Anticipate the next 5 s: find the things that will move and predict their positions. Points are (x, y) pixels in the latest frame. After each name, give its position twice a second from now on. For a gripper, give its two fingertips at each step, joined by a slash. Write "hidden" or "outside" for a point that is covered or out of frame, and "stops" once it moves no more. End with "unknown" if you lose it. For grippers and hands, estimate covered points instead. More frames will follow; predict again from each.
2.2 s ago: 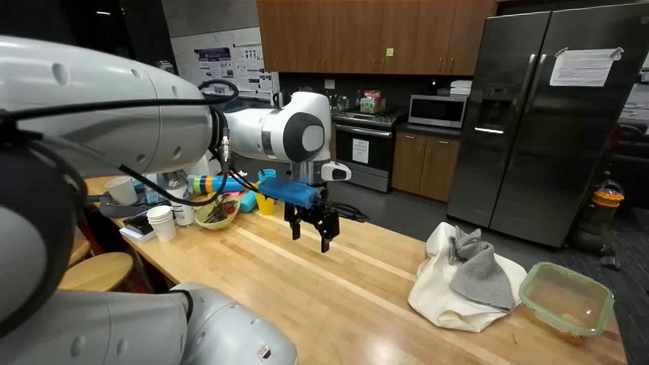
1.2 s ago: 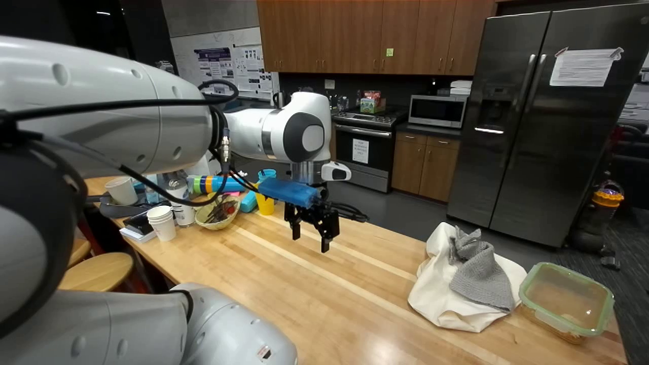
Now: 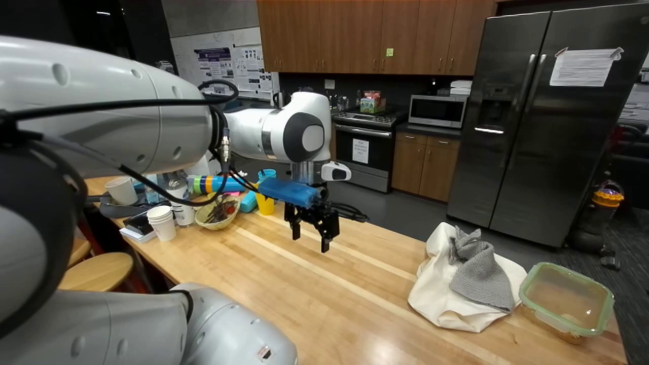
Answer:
gripper: (325, 252)/(298, 240) (325, 252)/(298, 240) (325, 252)/(298, 240) (326, 250)/(299, 238) (341, 246)/(316, 231) (374, 251)/(351, 233) (414, 256)/(389, 242) (433, 260)/(407, 248) (437, 267)/(414, 254) (445, 270)/(423, 256) (434, 271)/(420, 262)

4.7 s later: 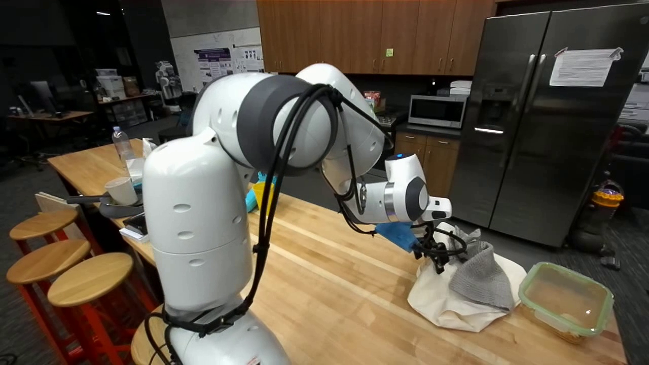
cream canvas tote bag: (463, 283) (460, 281) (456, 282) (456, 286) (451, 287) (448, 288) stops
gray knitted cloth: (480, 272) (476, 271) (473, 271) (471, 275) (466, 276) (462, 276) stops
gripper: (441, 272)/(420, 258) (430, 270)/(422, 264) (425, 266)/(424, 265) (428, 264)/(427, 263) (426, 258)/(425, 258) (421, 258)/(420, 258) stops

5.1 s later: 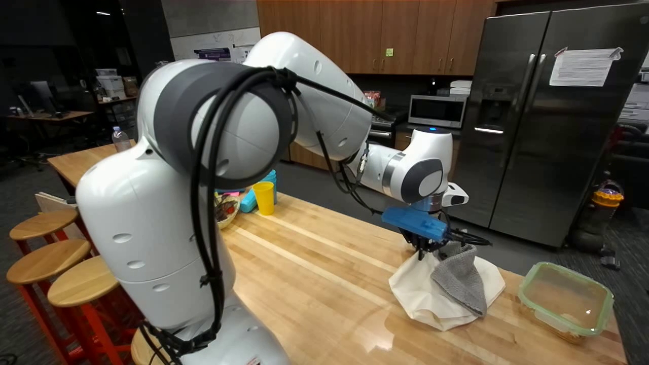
cream canvas tote bag: (445, 288) (445, 288) (443, 286) (438, 282) (409, 260) (371, 238) (346, 232) (335, 237) (331, 243) (336, 250) (345, 251)
gray knitted cloth: (459, 276) (459, 276) (457, 275) (453, 272) (431, 252) (409, 231) hidden hidden hidden hidden hidden
gripper: (421, 259)/(419, 258) (421, 259)/(419, 258) (421, 259)/(419, 258) (416, 255)/(415, 254) (403, 231)/(401, 231) (368, 204)/(367, 203) (344, 204)/(343, 204) (330, 208)/(329, 208) (316, 222)/(315, 222) (325, 239)/(324, 239) (340, 239)/(339, 238)

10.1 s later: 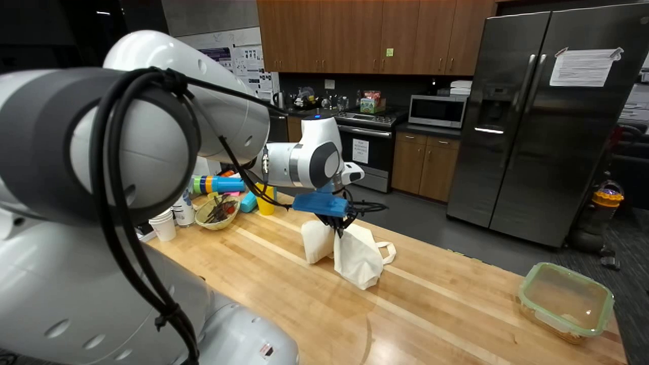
cream canvas tote bag: (346, 250) (346, 250) (346, 250) (347, 251) (350, 253) (353, 255) (356, 259) (361, 267) stops
gripper: (341, 237)/(339, 236) (341, 237)/(339, 236) (340, 237)/(339, 237) (341, 239)/(340, 239) (345, 248)/(344, 248) (347, 256)/(346, 256) (348, 265)/(347, 265) (352, 283)/(351, 282) stops

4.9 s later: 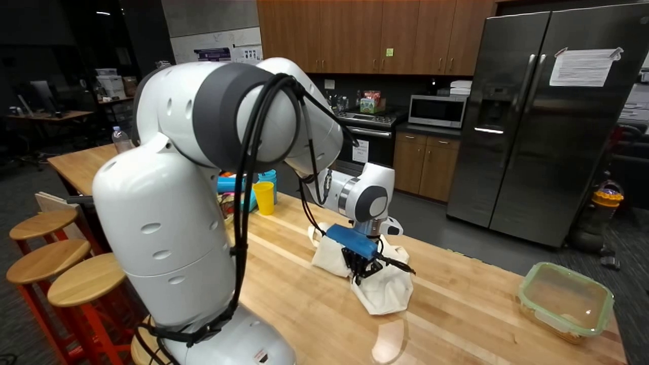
cream canvas tote bag: (365, 270) (364, 264) (363, 259) (361, 253) (359, 250) (357, 247) (355, 248) (355, 249) (357, 250) (360, 252) (363, 254)
gripper: (357, 285)/(356, 285) (356, 277)/(355, 277) (353, 268)/(352, 268) (351, 255)/(350, 255) (348, 238)/(347, 238) (347, 228)/(346, 227) (347, 225)/(346, 225) (347, 226)/(346, 226) (347, 231)/(346, 231) (351, 240)/(349, 239) (354, 251)/(353, 250)

